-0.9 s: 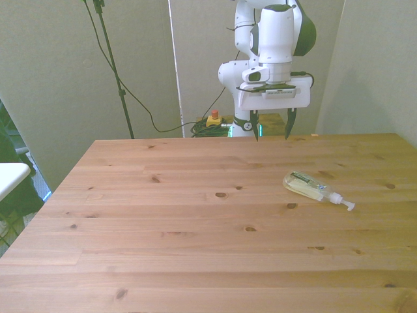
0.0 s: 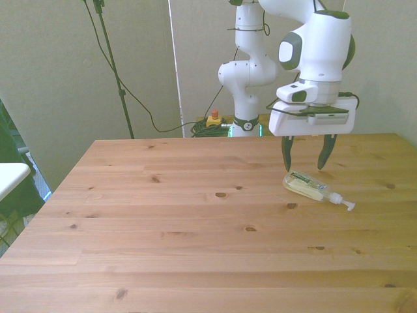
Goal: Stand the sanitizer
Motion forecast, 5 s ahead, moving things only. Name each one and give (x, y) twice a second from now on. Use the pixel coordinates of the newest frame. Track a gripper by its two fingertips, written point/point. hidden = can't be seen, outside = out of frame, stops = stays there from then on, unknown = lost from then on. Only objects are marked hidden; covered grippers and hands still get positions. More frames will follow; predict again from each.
clear sanitizer pump bottle: (314, 189) (314, 189) (314, 189) (314, 189) (311, 189) (309, 189) (306, 190) (298, 194) (288, 205) (293, 209) (298, 210)
robot gripper: (288, 172)/(319, 170) (315, 197)/(345, 192) (323, 206)/(352, 201) (327, 211)/(352, 206) (324, 212)/(341, 209) (321, 213)/(331, 211) (315, 206)/(325, 207) (302, 200)/(313, 203) (291, 196)/(303, 200) (296, 192)/(309, 197) (302, 194)/(315, 198)

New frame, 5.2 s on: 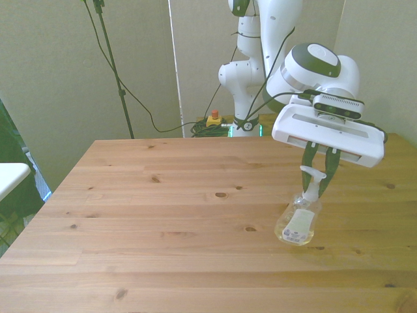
clear sanitizer pump bottle: (300, 211) (298, 221) (297, 231) (296, 233) (287, 227) stops
robot gripper: (304, 194)/(318, 198) (302, 206)/(316, 210) (301, 216)/(314, 220) (299, 218)/(312, 222) (286, 209)/(302, 214) (274, 204)/(308, 212) (263, 196)/(311, 205) (256, 185)/(302, 193) (276, 168)/(322, 172) (279, 140)/(320, 141) (263, 102)/(297, 100)

